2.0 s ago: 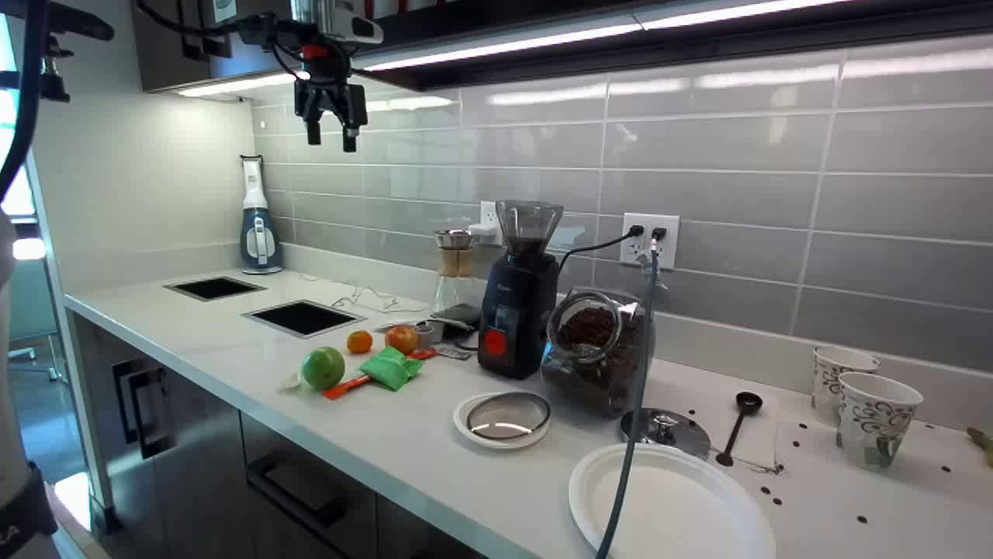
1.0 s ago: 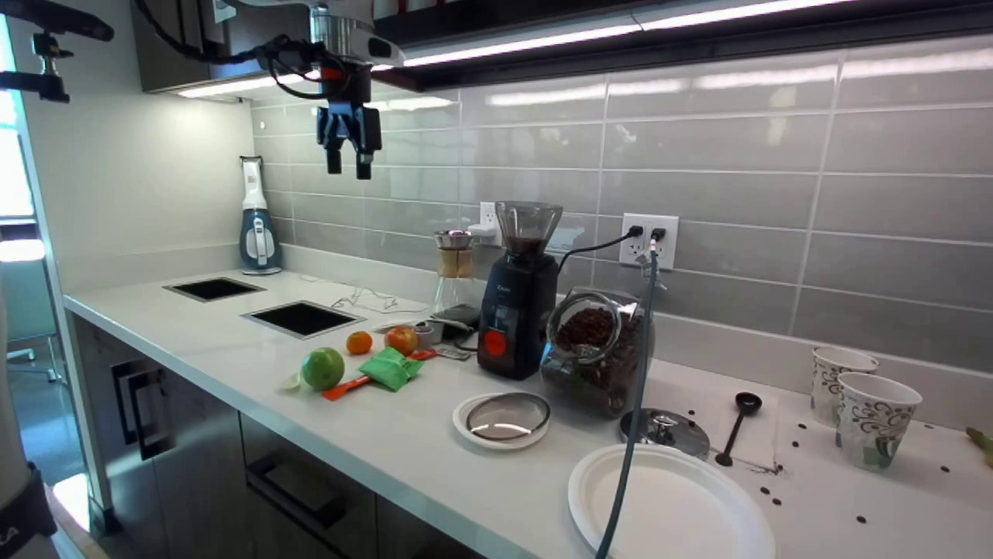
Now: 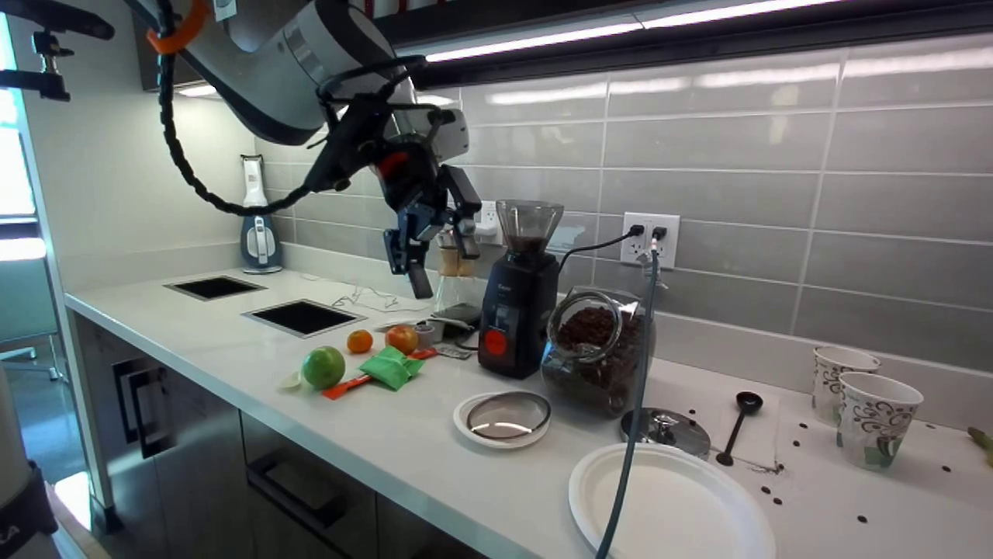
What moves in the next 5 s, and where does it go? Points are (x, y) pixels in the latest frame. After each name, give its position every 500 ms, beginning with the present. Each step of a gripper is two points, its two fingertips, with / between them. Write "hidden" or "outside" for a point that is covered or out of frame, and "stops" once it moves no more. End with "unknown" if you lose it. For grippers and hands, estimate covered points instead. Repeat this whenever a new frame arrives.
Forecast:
gripper: (475, 258)/(431, 296) (491, 262)/(448, 302) (510, 258)/(465, 299) (564, 270)/(518, 315) (578, 300)/(535, 336) (575, 321)/(535, 350) (573, 333)/(534, 359) (569, 343)/(531, 372) (579, 330)/(543, 363) (577, 341)/(555, 363) (571, 355)/(569, 357)

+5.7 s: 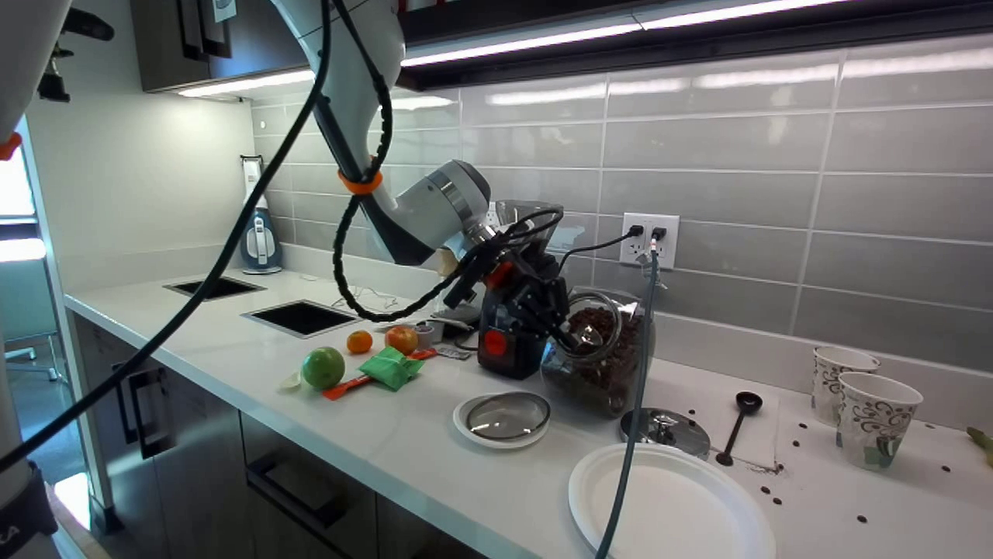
gripper: (576, 345)/(574, 347) (586, 336)/(584, 337) (573, 347)/(571, 348) (563, 347)/(561, 347) (563, 355)/(561, 355) (571, 361)/(568, 361) (578, 355)/(576, 356) (586, 354)/(584, 355) (595, 353)/(592, 354) stops

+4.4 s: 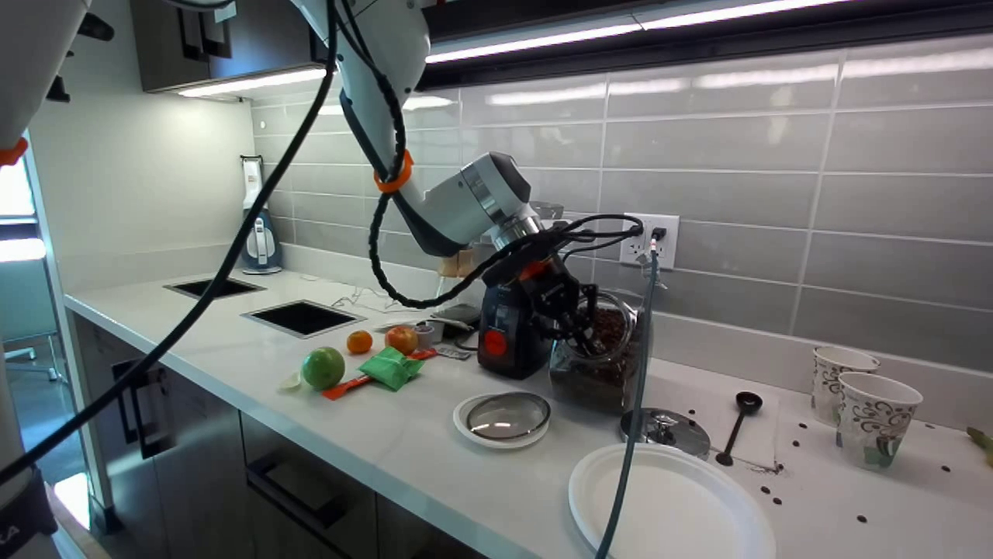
metal coffee scoop: (597, 345) (597, 346) (597, 347) (595, 348) (593, 350) (589, 350) (579, 348) (570, 342) (556, 337) (536, 330) (524, 305)
gripper: (595, 353)/(593, 354) (595, 353)/(593, 354) (589, 353)/(588, 355) (591, 351)/(590, 352) (591, 351)/(590, 353) (589, 351)/(588, 353) (573, 353)/(572, 355) (565, 347)/(564, 349) (550, 338)/(550, 341) (520, 334)/(519, 337) (509, 300)/(508, 302)

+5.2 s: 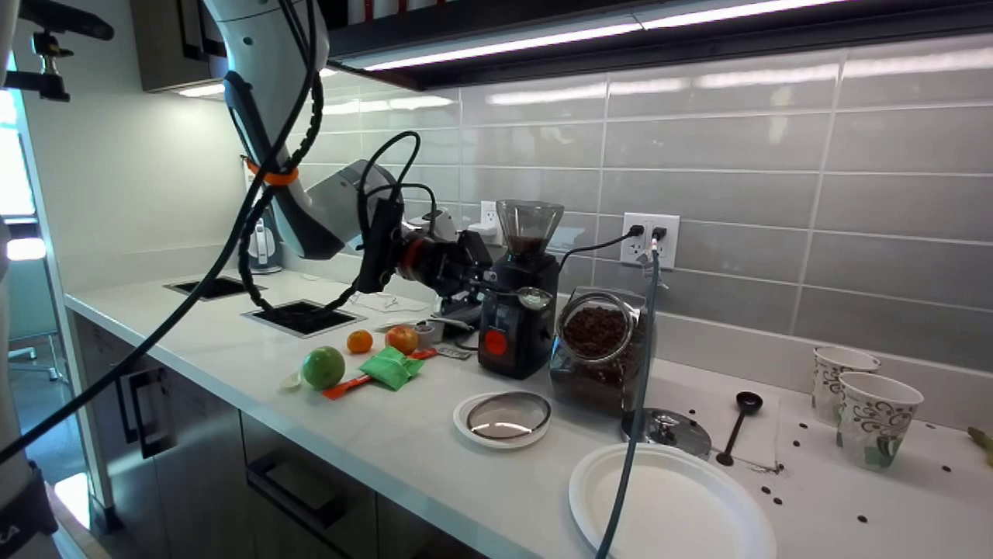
metal coffee scoop: (520, 295) (518, 284) (510, 255) (503, 234) (498, 227) (482, 226) (472, 220) (469, 205) (466, 185) (469, 168) (483, 159)
gripper: (507, 291)/(507, 294) (509, 288)/(509, 291) (509, 246)/(509, 248) (503, 226)/(503, 228) (498, 222)/(498, 225) (487, 224)/(487, 227) (474, 217)/(474, 219) (470, 202)/(470, 204) (470, 180)/(469, 182) (472, 161)/(472, 163) (492, 161)/(492, 163)

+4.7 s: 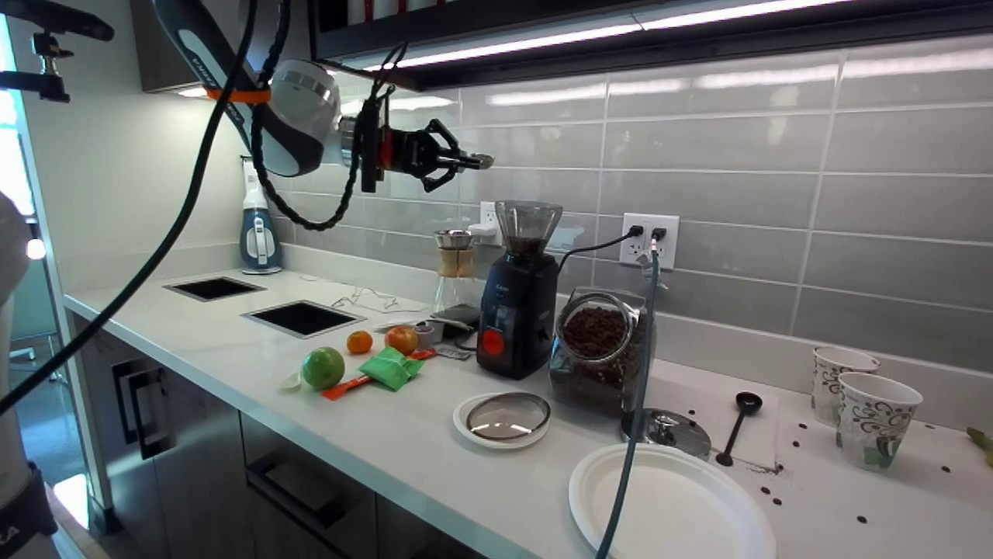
metal coffee scoop: (475, 161) (489, 157) (491, 157) (494, 157) (500, 158) stops
gripper: (481, 160)/(481, 162) (498, 161)/(498, 163) (499, 162)/(498, 164) (501, 164)/(500, 166) (505, 169)/(504, 171) stops

